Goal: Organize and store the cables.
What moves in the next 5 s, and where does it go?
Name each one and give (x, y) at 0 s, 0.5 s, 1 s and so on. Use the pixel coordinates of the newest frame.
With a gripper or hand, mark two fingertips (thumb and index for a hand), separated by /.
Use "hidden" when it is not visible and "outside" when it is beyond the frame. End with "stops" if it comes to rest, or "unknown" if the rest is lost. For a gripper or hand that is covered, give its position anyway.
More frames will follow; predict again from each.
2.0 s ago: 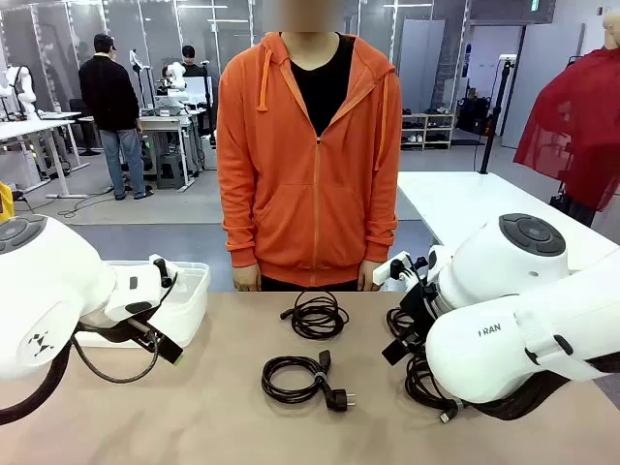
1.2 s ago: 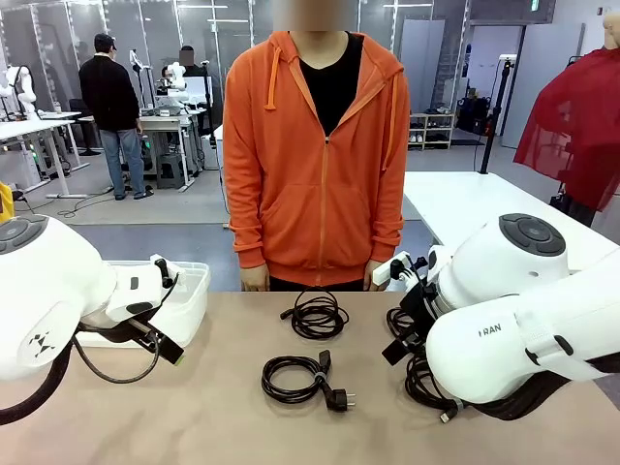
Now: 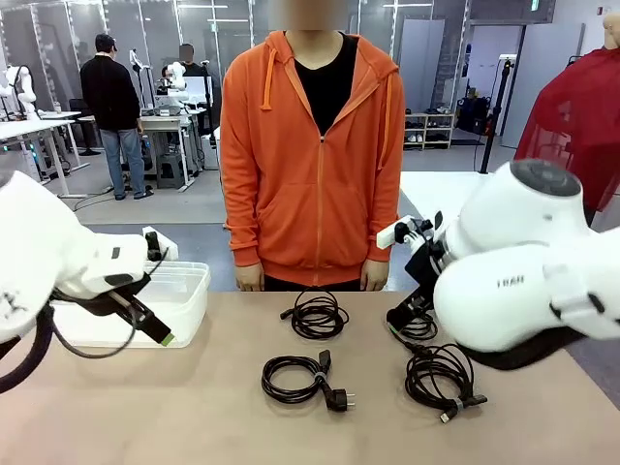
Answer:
black power cable with angled plug: (416, 324) (416, 324) (416, 324) (416, 324) (416, 324) (408, 288) (400, 252) (411, 208) (411, 192) (390, 178) (404, 164)
hand on the left: (263, 288)/(257, 294) (263, 288)/(257, 294) (263, 288)/(257, 294) (263, 288)/(258, 294) (263, 287)/(258, 294) (279, 286)/(273, 293) (294, 285)/(288, 292) (358, 254)/(354, 265) (383, 180)/(388, 201) (392, 179)/(410, 204) (418, 167)/(429, 193)
hand on the right: (362, 287)/(369, 293) (362, 287)/(369, 293) (362, 287)/(369, 293) (363, 286)/(370, 292) (376, 268)/(389, 281) (383, 253)/(395, 262) (390, 237)/(402, 243) (409, 191)/(414, 201) (427, 144)/(421, 181) (406, 139)/(392, 172) (409, 134)/(401, 158)
robot's left gripper: (166, 341)/(138, 316) (106, 310)/(90, 281) (11, 289)/outside outside outside stops
robot's right gripper: (427, 302)/(394, 325) (457, 265)/(430, 282) (542, 230)/(524, 248) (595, 223)/(579, 237) (602, 232)/(589, 245) (607, 233)/(594, 246) stops

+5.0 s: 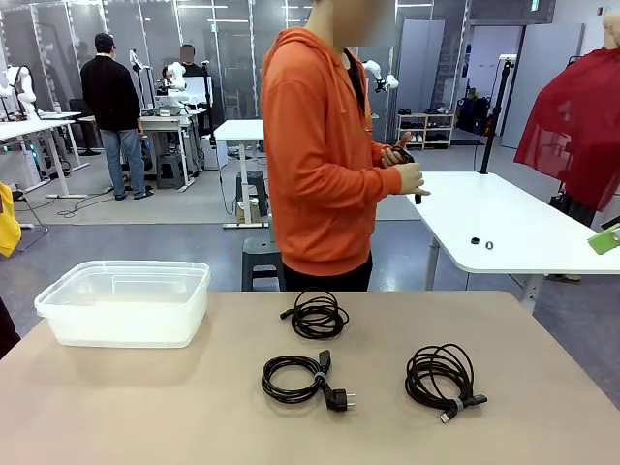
black power cable with angled plug: (404, 164) (436, 155) (445, 158) (441, 158) (440, 154) (443, 144) (439, 147) (439, 153) (442, 149) (444, 147) (449, 155)
hand on the left: (418, 167)/(429, 193) (453, 150)/(455, 159) (455, 160)/(466, 172) (458, 160)/(467, 170) (460, 159)/(467, 167) (459, 156)/(465, 162) (459, 153)/(464, 162) (458, 144)/(465, 156) (461, 145)/(473, 155) (455, 155)/(462, 162) (449, 155)/(458, 165)
hand on the right: (409, 134)/(401, 158) (429, 120)/(424, 146) (435, 134)/(430, 149) (436, 134)/(433, 150) (439, 130)/(434, 147) (444, 119)/(433, 140) (439, 124)/(435, 142) (438, 132)/(440, 146) (439, 128)/(444, 141) (443, 133)/(445, 145) (441, 137)/(443, 148)
robot's left gripper: outside outside (73, 263)/(51, 248) (164, 282)/(139, 263) (190, 288)/(164, 267) (190, 289)/(164, 268) (249, 302)/(217, 285) (316, 322)/(278, 308) (348, 344)/(303, 334) (345, 358)/(298, 353) (341, 364)/(294, 362)

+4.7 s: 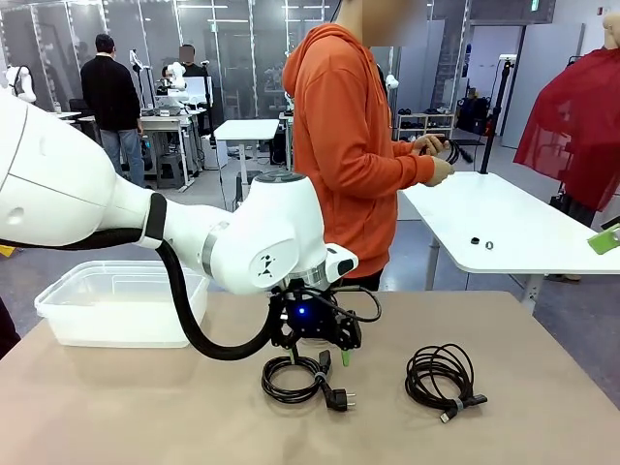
black power cable with grey strap: (303, 382) (303, 382) (303, 382) (303, 382) (303, 382) (303, 382) (301, 381) (297, 378) (283, 351) (259, 315) (251, 305)
black power cable with angled plug: (447, 151) (450, 157) (453, 164) (448, 161) (453, 163) (460, 164) (461, 155) (456, 157) (453, 167) (451, 166) (441, 164)
hand on the left: (449, 163)/(454, 171) (450, 150)/(460, 161) (451, 137)/(465, 150) (463, 143)/(473, 153) (452, 163)/(459, 175) (455, 163)/(459, 172) (457, 138)/(462, 145) (456, 138)/(463, 150) (449, 144)/(461, 165) (444, 145)/(458, 166) (439, 148)/(449, 165)
hand on the right: (441, 137)/(440, 149) (441, 137)/(445, 148) (441, 137)/(449, 146) (440, 141)/(440, 150) (448, 147)/(441, 156) (450, 147)/(447, 157) (444, 141)/(448, 152) stops
robot's left gripper: (344, 363)/(298, 360) (338, 365)/(292, 364) (341, 366)/(296, 365) (344, 371)/(299, 369) (336, 374)/(292, 370) (333, 379)/(293, 373) (327, 382)/(300, 377) (319, 381)/(310, 379) (311, 343)/(303, 341) (285, 308)/(277, 305) (272, 289)/(265, 285)

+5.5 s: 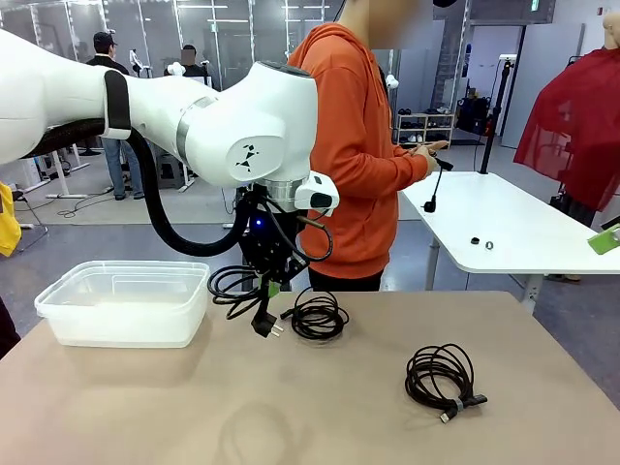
black power cable with grey strap: (242, 295) (204, 277) (158, 263) (109, 258) (98, 261) (97, 261) (94, 260) (92, 271) (97, 285) (103, 296) (110, 306)
black power cable with angled plug: (432, 163) (428, 157) (426, 152) (424, 149) (423, 143) (421, 145) (421, 145) (419, 148) (417, 148) (420, 148) (422, 150)
hand on the left: (434, 151)/(440, 165) (424, 142)/(433, 156) (425, 135)/(432, 149) (436, 131)/(436, 147) (430, 129)/(432, 145) (438, 129)/(434, 145) (426, 128)/(429, 146) (429, 135)/(431, 152) (424, 135)/(426, 151) (427, 135)/(430, 152) (430, 136)/(433, 154)
hand on the right: (448, 143)/(433, 151) (436, 130)/(437, 135) (427, 121)/(433, 128) (425, 117)/(425, 127) (425, 113)/(437, 113) (409, 116)/(422, 114) (415, 114)/(426, 112) (407, 121)/(422, 116) (415, 115)/(428, 116) (419, 113)/(423, 124) (423, 115)/(419, 132)
robot's left gripper: (272, 294)/(265, 290) (248, 278)/(242, 273) (188, 264)/(183, 259) (140, 257)/(134, 253) (127, 260)/(121, 256) (129, 260)/(122, 257) (120, 254)/(114, 251) (118, 264)/(111, 262) (120, 280)/(113, 279) (121, 295)/(114, 294) (124, 297)/(107, 295)

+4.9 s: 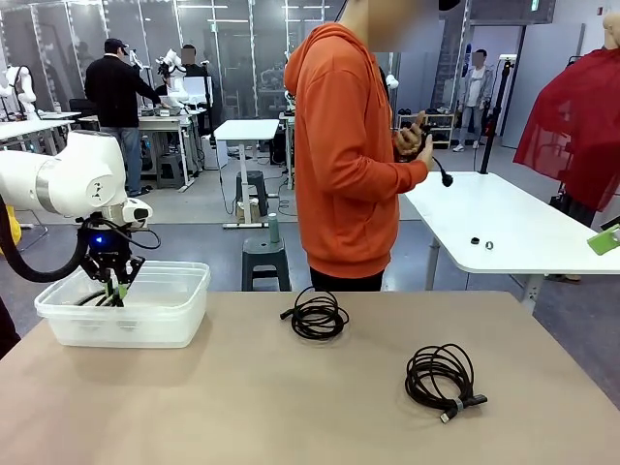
black power cable with angled plug: (421, 149) (426, 152) (430, 154) (435, 154) (437, 156) (433, 162) (430, 163) (427, 157) (424, 153) stops
hand on the left: (430, 136)/(432, 153) (427, 139)/(435, 155) (425, 143)/(437, 157) (427, 147)/(437, 159) (434, 145)/(443, 156) (450, 133)/(460, 146) (460, 127)/(469, 140) (461, 130)/(466, 142) (457, 125)/(464, 137) (453, 121)/(462, 130) (461, 126)/(466, 137)
hand on the right: (422, 112)/(419, 131) (425, 127)/(419, 138) (428, 139)/(422, 148) (432, 141)/(442, 165) (435, 141)/(452, 170) (436, 138)/(447, 156) (436, 137)/(443, 147) stops
robot's left gripper: (123, 296)/(109, 295) (129, 294)/(100, 291) (135, 289)/(96, 287) (136, 289)/(97, 288) (136, 290)/(97, 288) (136, 289)/(97, 288) (138, 278)/(99, 276) (132, 264)/(95, 259) (116, 272)/(81, 262) (104, 275)/(74, 259) (98, 279)/(71, 263)

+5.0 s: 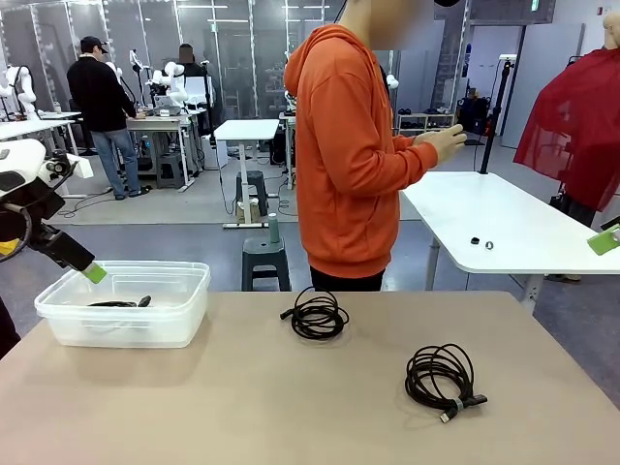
black power cable with angled plug: (423, 152) (424, 152) (427, 154) (425, 159) (414, 167) (409, 168) (405, 167) (405, 167) (408, 167) (411, 167) (420, 168)
small black cable strap: (475, 240) (475, 240) (475, 240) (475, 240) (475, 240) (470, 215) (464, 182) hidden hidden hidden hidden
hand on the left: (461, 126)/(466, 137) (457, 134)/(460, 144) (453, 149)/(452, 158) (444, 162)/(437, 172) (432, 173)/(429, 185) (441, 170)/(440, 181) (455, 163)/(457, 174) (459, 157)/(460, 166) (456, 150)/(455, 158) (454, 143)/(450, 149) (456, 143)/(452, 148)
hand on the right: (433, 135)/(441, 142) (438, 137)/(438, 143) (442, 143)/(433, 150) (438, 151)/(427, 159) (427, 158)/(417, 166) (425, 158)/(415, 165) (424, 156)/(416, 162) (426, 151)/(422, 157) (429, 146)/(430, 150) (432, 140)/(439, 143) (433, 138)/(441, 143)
robot's left gripper: (98, 279)/(71, 263) (98, 280)/(71, 263) (70, 255)/(52, 225) (60, 250)/(45, 219) stops

